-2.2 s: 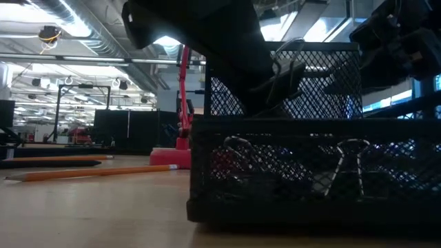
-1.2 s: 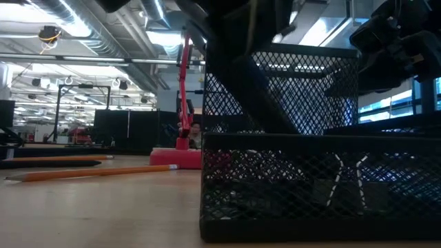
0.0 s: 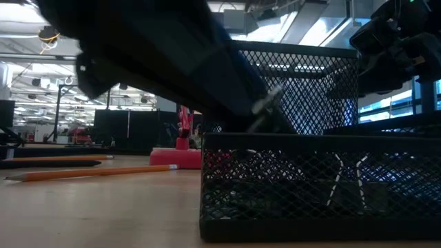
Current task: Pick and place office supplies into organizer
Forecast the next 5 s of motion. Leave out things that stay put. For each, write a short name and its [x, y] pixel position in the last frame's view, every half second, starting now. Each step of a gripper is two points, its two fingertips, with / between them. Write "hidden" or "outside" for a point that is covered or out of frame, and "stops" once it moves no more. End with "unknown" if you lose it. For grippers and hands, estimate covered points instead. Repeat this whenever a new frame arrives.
black binder clip: [259, 131] [268, 149] [283, 179] [284, 185] [284, 185] [212, 178] [130, 179] stops
black mesh desk organizer: [320, 153] [318, 152] [318, 152] [318, 152] [318, 152] [269, 149] [217, 153] stops
robot's left gripper: [246, 107]/[246, 106] [249, 116]/[252, 114] [228, 108]/[240, 97] outside [158, 64]/[164, 33] [21, 106]/[7, 68] [35, 80]/[22, 25] outside outside outside outside

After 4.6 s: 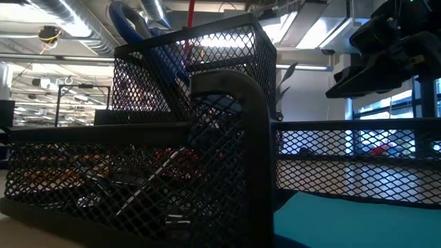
robot's right gripper: [340, 92]/[328, 96] [343, 90]/[329, 95] [340, 86]/[327, 90] [340, 87]/[327, 92] [330, 81]/[320, 85] stops

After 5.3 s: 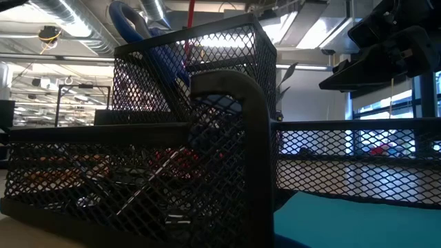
robot's left gripper: outside outside outside outside outside outside outside outside [3, 2]/outside outside outside

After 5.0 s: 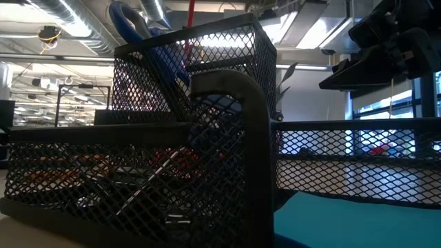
red rectangular eraser: hidden hidden hidden hidden hidden hidden hidden hidden [68, 26] [92, 81] [111, 128]
robot's left gripper: outside outside outside outside outside outside outside outside outside [125, 67]/[126, 65] [130, 129]/[134, 128]

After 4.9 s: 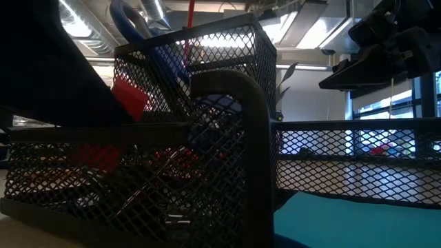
red rectangular eraser: [112, 125] [108, 136] stops
robot's left gripper: [129, 127]/[132, 126] [117, 108]/[128, 100] [65, 36]/[69, 21] [73, 45]/[76, 46] [79, 47]/[81, 48] [70, 44]/[70, 45] [44, 76]/[45, 77] [30, 108]/[29, 111] [31, 109]/[30, 112] [16, 125]/[17, 127] [44, 131]/[46, 131]
robot's right gripper: [331, 83]/[320, 86] [331, 83]/[320, 86] [330, 82]/[320, 85] [329, 81]/[319, 85] [322, 82]/[316, 86] [321, 80]/[316, 88] [309, 75]/[308, 84] [300, 83]/[300, 90] [300, 97]/[300, 102] stops

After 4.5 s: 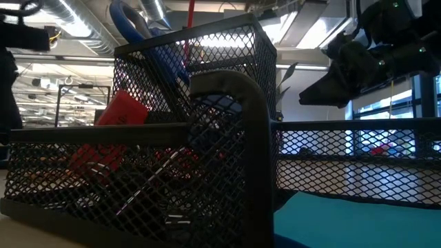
robot's left gripper: [16, 125]/[17, 127] [44, 131]/[46, 131] [80, 124]/[83, 126] [71, 128]/[73, 130] [33, 137]/[31, 139] [17, 138]/[15, 139] [5, 148]/[2, 151] outside outside outside outside
robot's right gripper: [300, 97]/[300, 103] [301, 100]/[299, 100] [298, 92]/[297, 97] [296, 92]/[297, 101] [302, 83]/[301, 96] stops

